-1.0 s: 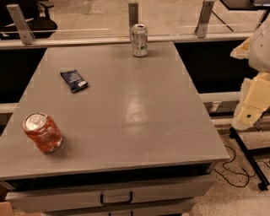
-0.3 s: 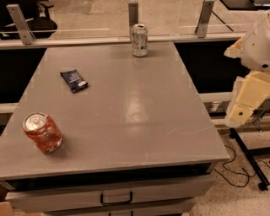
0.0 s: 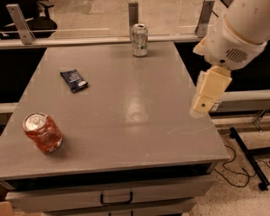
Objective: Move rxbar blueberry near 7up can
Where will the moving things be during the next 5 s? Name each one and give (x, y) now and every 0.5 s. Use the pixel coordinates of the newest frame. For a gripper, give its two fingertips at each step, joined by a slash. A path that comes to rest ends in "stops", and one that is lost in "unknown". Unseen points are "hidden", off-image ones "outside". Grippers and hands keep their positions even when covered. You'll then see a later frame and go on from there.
robot gripper: (196, 114)/(194, 51) (146, 100)/(150, 42) (118, 93)/(126, 40) (111, 92)/(120, 41) (90, 90)/(103, 43) (76, 91)/(91, 49) (66, 93)/(84, 56) (62, 90)/(77, 64) (65, 86)/(70, 76) (65, 86)/(69, 77) (65, 86)/(68, 78)

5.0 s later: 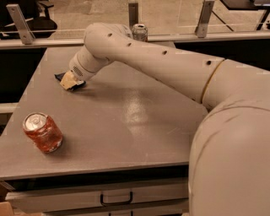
dark blue rxbar blueberry: (70, 81) (98, 70) (119, 57) (123, 57) (130, 56) (138, 56) (147, 56) (151, 57) (155, 61) stops
robot gripper: (65, 86)/(68, 78) (93, 71)/(96, 65) (117, 57)/(119, 53) (120, 56)/(122, 53) (128, 56)/(130, 52) (138, 56)/(138, 52) (148, 55)/(147, 51) (151, 56)/(151, 49) (151, 58)/(155, 44) (158, 54)/(172, 30) (165, 51)/(189, 16)

